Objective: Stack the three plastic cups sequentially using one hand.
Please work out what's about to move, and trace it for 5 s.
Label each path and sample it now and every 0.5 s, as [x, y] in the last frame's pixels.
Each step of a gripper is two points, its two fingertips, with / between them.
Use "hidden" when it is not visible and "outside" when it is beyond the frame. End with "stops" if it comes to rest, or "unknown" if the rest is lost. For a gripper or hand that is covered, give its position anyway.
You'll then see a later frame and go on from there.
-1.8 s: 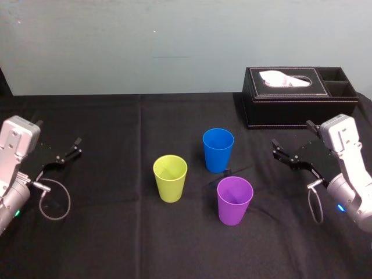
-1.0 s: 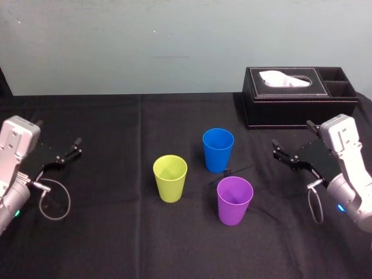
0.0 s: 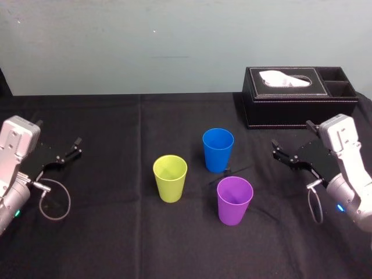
robot's right gripper: [272, 139]/[304, 122] [281, 133]/[313, 117] [292, 137]/[323, 117] [293, 166]/[319, 141] [284, 206]/[304, 177] [265, 227]/[284, 197] [254, 222]/[274, 194] [243, 218]/[264, 191] [233, 216]/[253, 189] [227, 213]/[247, 186] [221, 208]/[242, 183]

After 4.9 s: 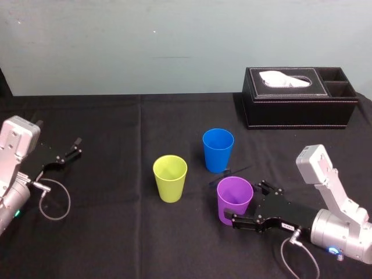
purple plastic cup: [234, 200] [235, 199] [236, 198] [237, 196] [239, 194] [239, 160] [210, 140] [190, 140] [175, 145] [171, 147] [170, 149]
robot's right gripper: [222, 209]/[243, 184] [221, 207]/[242, 183] [223, 204]/[239, 185] [224, 203]/[239, 186] [227, 199]/[242, 181] [228, 167]/[245, 148] [196, 144]/[214, 124] [172, 145]/[189, 125] [162, 151]/[179, 130] [159, 153]/[176, 133] [158, 154]/[175, 135]

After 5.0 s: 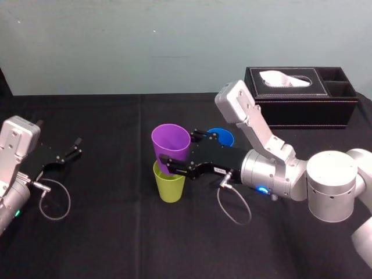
purple plastic cup: [170, 149] [169, 152] [168, 156] [168, 159] [170, 169] [170, 173] stops
robot's right gripper: [158, 154]/[175, 135] [158, 157]/[175, 138] [156, 161]/[173, 142] [156, 165]/[172, 146] [153, 169]/[176, 143] [153, 169]/[176, 142] [172, 140]/[198, 116] [203, 140]/[229, 117] [227, 147]/[253, 126] [227, 170]/[252, 151] [218, 174]/[242, 155]

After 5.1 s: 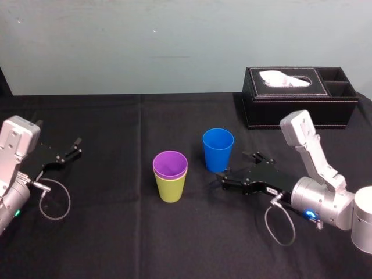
robot's right gripper: [215, 172]/[239, 154] [210, 165]/[234, 148] [207, 161]/[231, 144] [204, 160]/[228, 143] [205, 158]/[229, 141] [207, 157]/[232, 140] [206, 154]/[231, 137] [206, 153]/[231, 136] [206, 150]/[231, 134] [205, 151]/[231, 134] [208, 149]/[227, 136]

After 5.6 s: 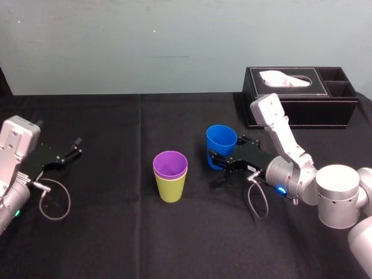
blue plastic cup: [221, 146] [227, 138] [233, 131] [229, 130] [203, 135] [187, 139] [178, 142] [174, 145] [172, 149] [172, 151] [172, 153]
robot's right gripper: [208, 148]/[227, 137] [213, 142]/[232, 130] [220, 134]/[240, 119] [217, 135]/[236, 115] [186, 142]/[205, 121] [173, 147]/[192, 126] [164, 150]/[182, 129] [160, 151]/[178, 131] [159, 156]/[177, 136] [159, 160]/[177, 141] [158, 160]/[176, 141]

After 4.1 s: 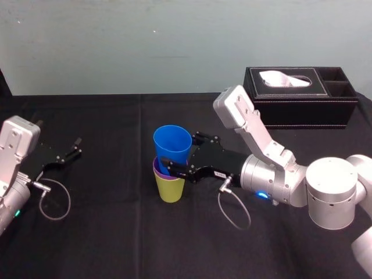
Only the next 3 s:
blue plastic cup: [172, 150] [172, 151] [172, 153] [171, 165] [170, 169] stops
robot's right gripper: [160, 157]/[177, 137] [159, 160]/[176, 141] [159, 160]/[176, 141] [156, 164]/[180, 138] [156, 164]/[180, 138] [181, 134]/[209, 110] [229, 120]/[261, 103]

